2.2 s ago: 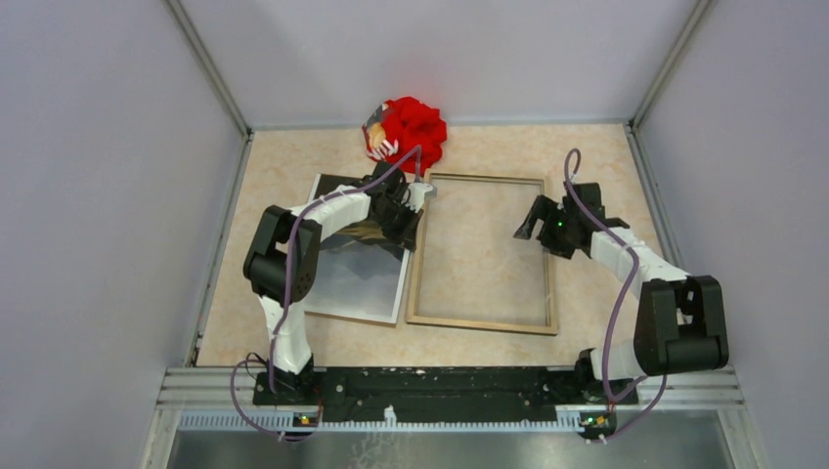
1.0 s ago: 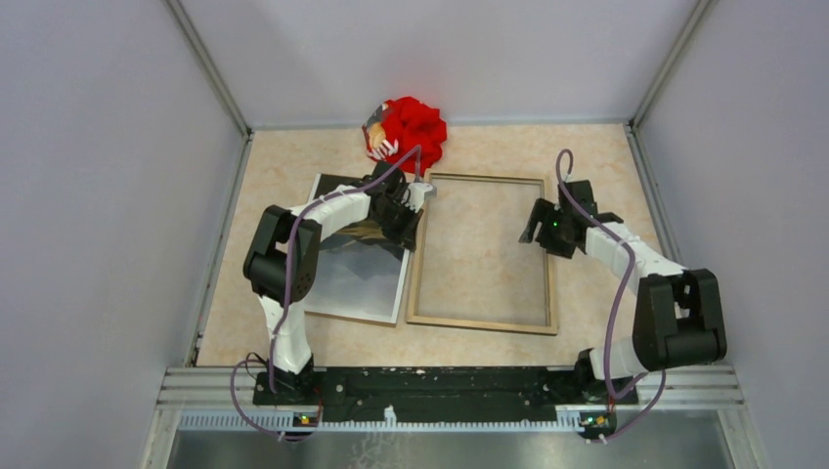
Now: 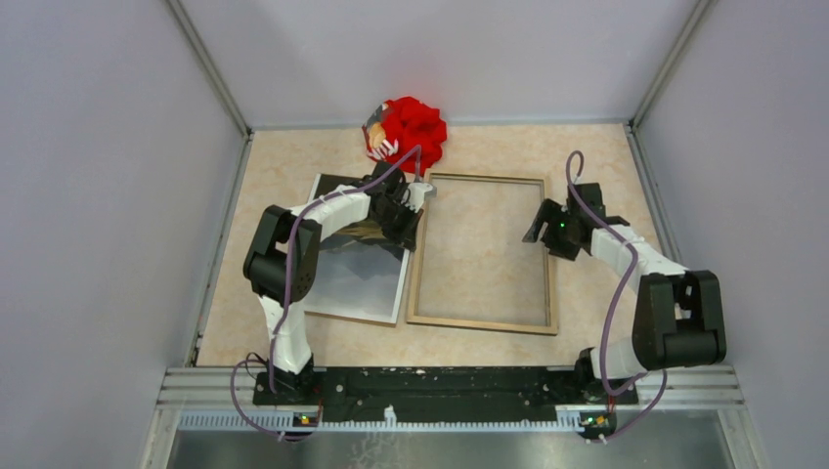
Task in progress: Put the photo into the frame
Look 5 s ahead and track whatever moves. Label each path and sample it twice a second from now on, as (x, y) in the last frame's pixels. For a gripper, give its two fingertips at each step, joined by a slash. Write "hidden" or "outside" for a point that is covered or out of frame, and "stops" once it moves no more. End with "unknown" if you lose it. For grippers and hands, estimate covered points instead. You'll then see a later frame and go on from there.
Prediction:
robot's right gripper: (525, 240)/(549, 251) (522, 239)/(545, 251) (520, 238)/(542, 248) (529, 237)/(533, 238) (535, 215)/(549, 219) (535, 233)/(548, 238) (531, 235)/(544, 240) (536, 239)/(550, 244) (532, 236)/(545, 242) (523, 229)/(534, 236) (521, 224)/(535, 233)

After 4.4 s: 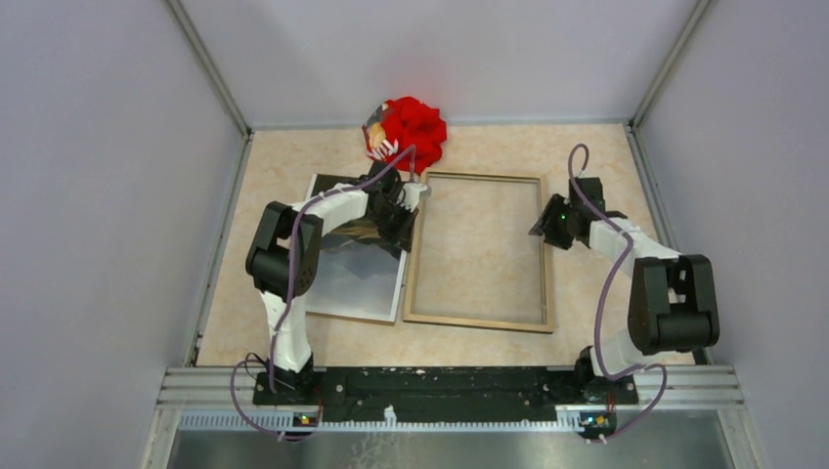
wooden picture frame: (479, 250) (479, 250) (479, 250) (479, 250) (479, 250) (480, 250) (480, 249) (481, 249) (481, 249) (477, 233) (470, 213)
clear plastic sheet: (479, 250) (479, 250) (479, 250) (479, 250) (479, 250) (480, 250) (480, 249) (481, 249) (481, 249) (477, 233) (470, 213)
robot's right gripper: (530, 232)/(542, 239) (516, 221)/(528, 230) (531, 241)/(548, 249) (529, 245)/(546, 253) (526, 244)/(543, 252) (524, 242)/(541, 250) (498, 227)/(511, 237) (528, 227)/(553, 244) (522, 241)/(549, 257) (527, 204)/(547, 223) (499, 188)/(499, 203)

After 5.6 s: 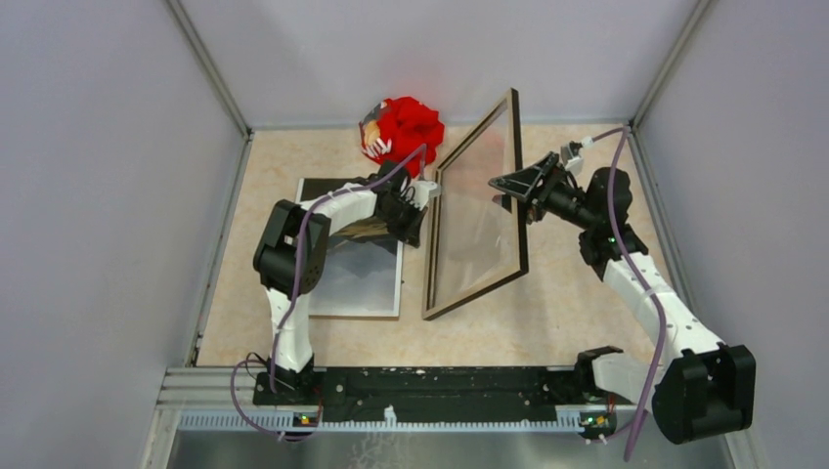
wooden picture frame: (473, 210) (468, 209) (455, 205) (452, 205) (451, 205) (463, 208) (466, 230) (466, 250) stops
clear plastic sheet: (473, 210) (468, 209) (454, 205) (447, 203) (440, 201) (425, 192) (431, 174) (407, 157) (415, 146) (415, 145) (399, 152)
robot's left gripper: (418, 245)/(418, 245) (400, 201)/(417, 215) (420, 164)/(437, 190) (437, 189)/(455, 213) (431, 188)/(442, 202) (421, 192)/(421, 192) (413, 172)/(413, 172) (390, 150)/(390, 150) (390, 152)/(390, 152) (391, 156)/(391, 156) (381, 151)/(381, 151)
robot's right gripper: (490, 181)/(493, 196) (480, 180)/(482, 193) (448, 174)/(451, 186) (444, 169)/(448, 181) (443, 171)/(448, 183) (469, 177)/(475, 188) (495, 232)/(500, 236) (509, 270)/(515, 273) (524, 274)/(530, 276) (520, 261)/(543, 267) (495, 254)/(523, 257)

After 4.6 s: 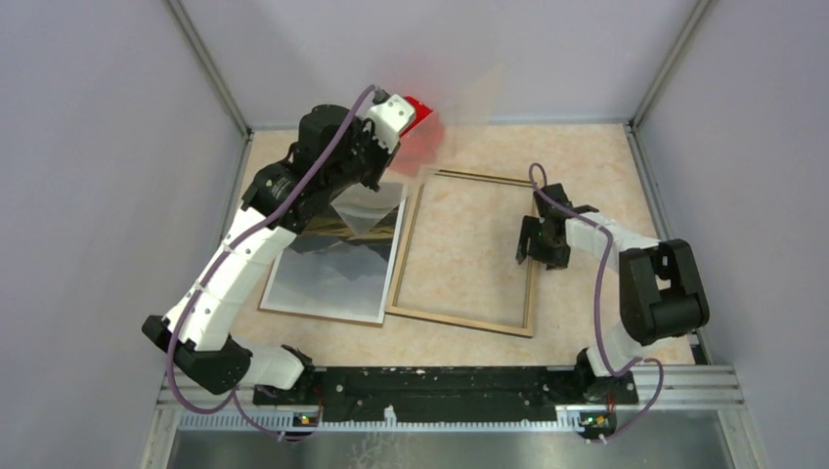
clear plastic sheet: (414, 145) (395, 154) (398, 161) (397, 175) (412, 206) (443, 241) (451, 244) (462, 247) stops
robot's left gripper: (391, 156)/(391, 156) (377, 152)/(377, 152) (378, 164)/(378, 164) (373, 167)/(373, 167) (402, 219)/(402, 219) (421, 261)/(430, 271) (351, 183)/(368, 191) (337, 195)/(352, 202) (340, 197)/(353, 203) (344, 210)/(358, 216) (329, 189)/(357, 206)
robot's right gripper: (522, 262)/(548, 267) (475, 261)/(503, 262) (474, 304)/(500, 307) (461, 259)/(491, 266) (453, 254)/(479, 265) (465, 270)/(483, 291) (458, 264)/(471, 284) (444, 258)/(452, 272) (449, 249)/(452, 258) (451, 231)/(451, 231) (475, 194)/(475, 194)

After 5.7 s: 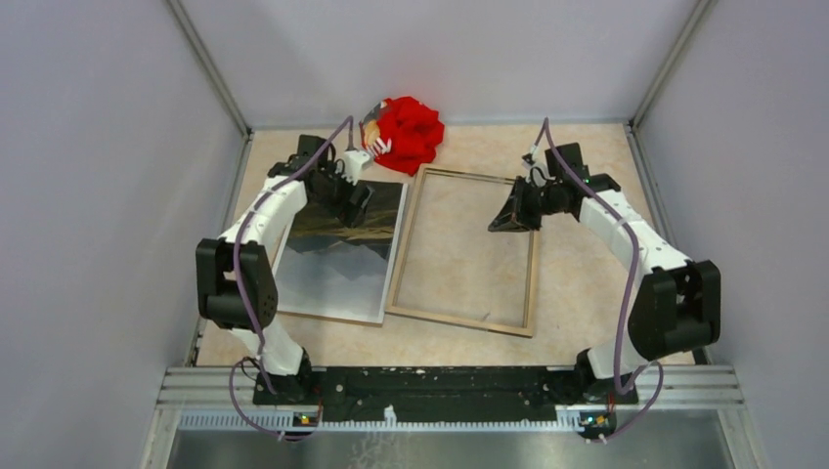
robot's left gripper: (340, 207)/(364, 223) (372, 248)/(386, 262) (371, 245)/(382, 256) (368, 251)/(376, 260) (370, 253)/(379, 261) (371, 256)/(380, 264) (364, 227)/(386, 243) (372, 220)/(387, 230) (396, 236)/(404, 241) (405, 239)/(405, 239) (413, 247)/(413, 247)
robot's right gripper: (490, 228)/(491, 228) (493, 252)/(495, 254) (491, 258)/(493, 260) (488, 266)/(493, 273) (478, 282)/(482, 288) (471, 261)/(474, 265) (483, 224)/(484, 225) (506, 216)/(506, 216) (518, 217)/(518, 217) (522, 220)/(522, 220) (523, 223)/(523, 223)

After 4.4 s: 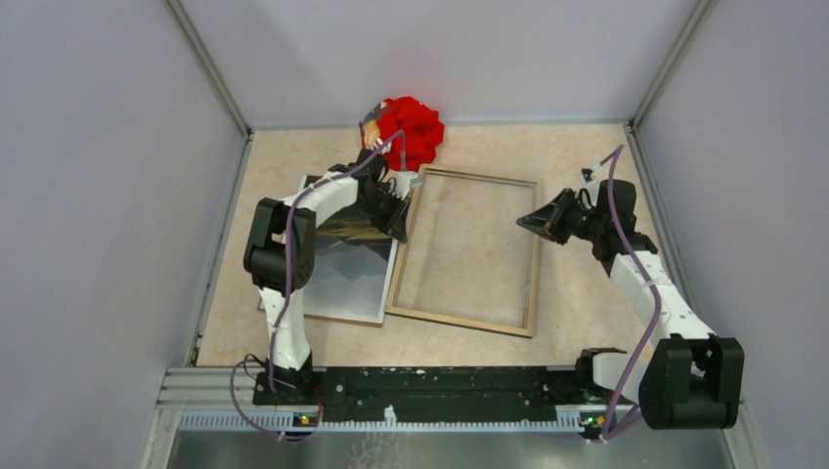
wooden picture frame: (468, 249) (468, 249) (466, 249) (467, 250) (476, 260) stops
robot's right gripper: (519, 220)/(520, 220) (523, 222)/(523, 223) (522, 232)/(522, 232) (522, 234)/(522, 234) (522, 245)/(522, 245) (523, 234)/(523, 234) (521, 229)/(521, 229) stops

